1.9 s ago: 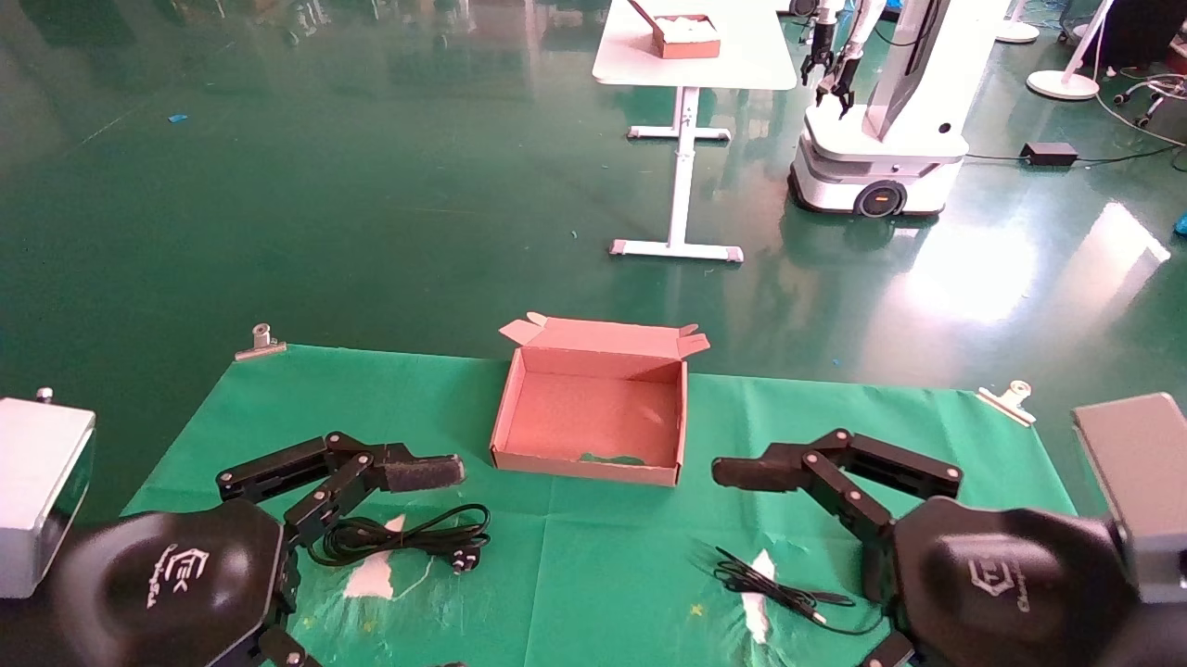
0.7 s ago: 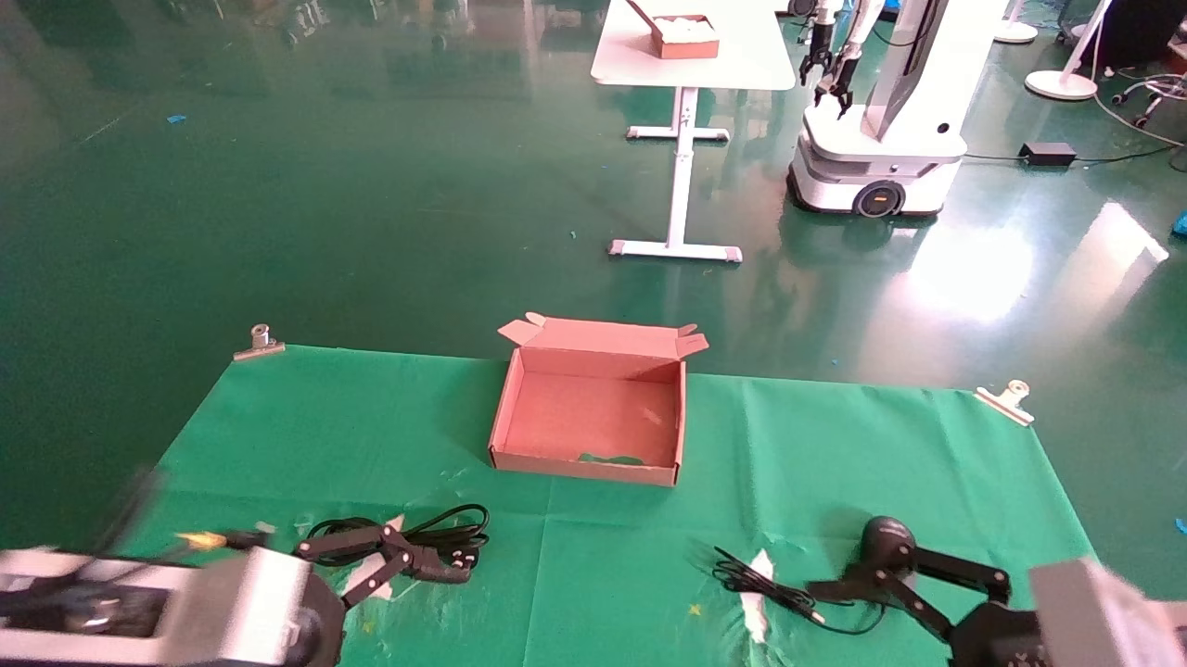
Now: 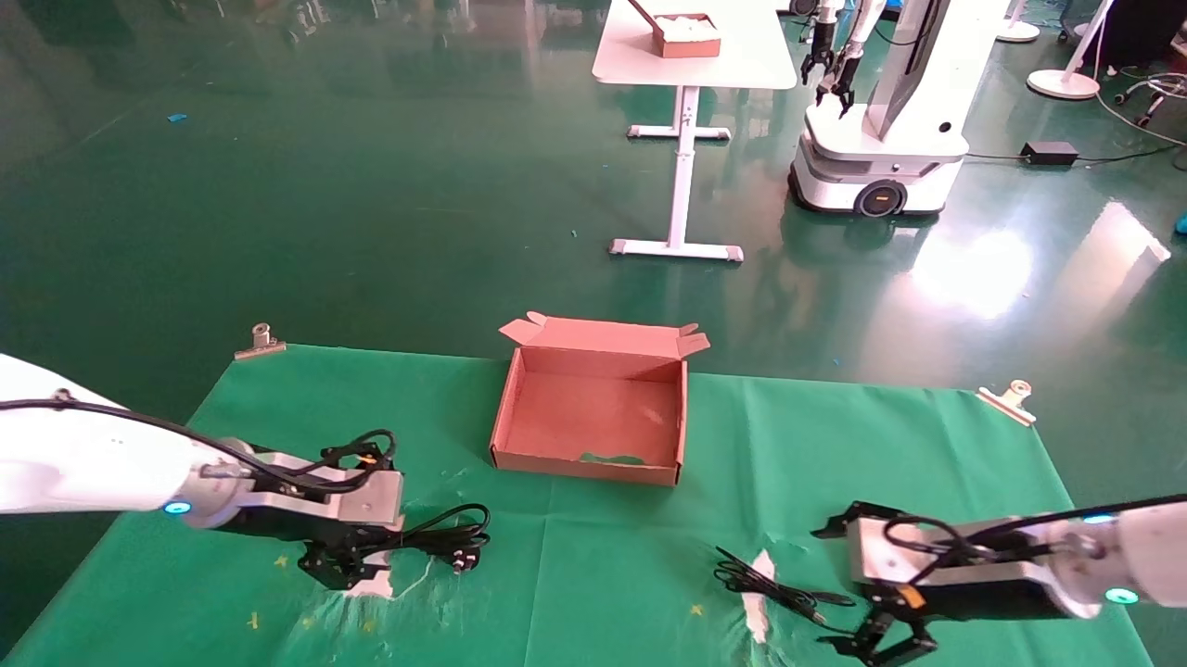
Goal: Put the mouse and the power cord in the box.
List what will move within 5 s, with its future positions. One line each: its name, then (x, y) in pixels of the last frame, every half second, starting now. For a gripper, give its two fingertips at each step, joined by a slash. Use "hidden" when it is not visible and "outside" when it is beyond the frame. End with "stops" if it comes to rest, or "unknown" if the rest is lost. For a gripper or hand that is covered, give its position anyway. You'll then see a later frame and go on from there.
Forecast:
black wired mouse: hidden (887, 561) (887, 561) (887, 561) (887, 561) (887, 537) (720, 474) (559, 436) (578, 437) stops
black bundled power cord: (403, 539) (403, 539) (403, 539) (403, 539) (405, 539) (416, 461) (452, 249) (506, 173) (575, 320) (615, 399) (595, 414)
robot's left gripper: (388, 564)/(403, 492) (368, 574)/(384, 504) (362, 575)/(376, 508) (370, 566)/(380, 517) (376, 552)/(381, 531) (387, 483)/(386, 472) (462, 245)/(457, 234) (451, 239)/(446, 228) (516, 348)/(515, 337) (579, 396)/(578, 385) (583, 386)/(581, 373)
robot's right gripper: (821, 615)/(820, 536) (812, 621)/(810, 545) (813, 622)/(810, 550) (807, 610)/(805, 559) (803, 594)/(802, 574) (814, 502)/(816, 494) (707, 341)/(709, 334) (642, 366)/(645, 360) (650, 319)/(657, 307) (761, 226)/(781, 176) (811, 228)/(848, 143)

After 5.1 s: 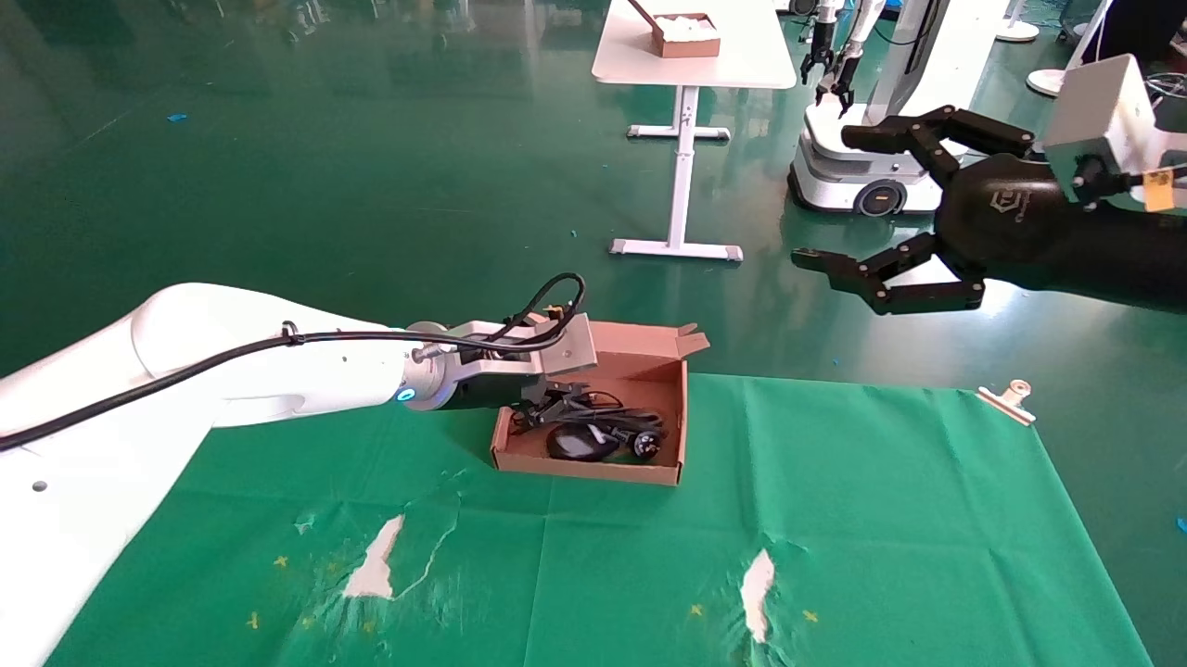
robot's left gripper: (584, 390)/(582, 375) (598, 432)/(587, 398) (591, 466)/(565, 402) (547, 508)/(519, 415) (468, 624)/(460, 476) outside/(443, 503) (445, 665)/(445, 499) stops
robot's right gripper: (811, 231)/(850, 143) (807, 271)/(847, 176) (790, 337)/(826, 237) (764, 437)/(790, 323) (731, 594)/(744, 446) (722, 657)/(729, 491) (724, 641)/(733, 480) stops

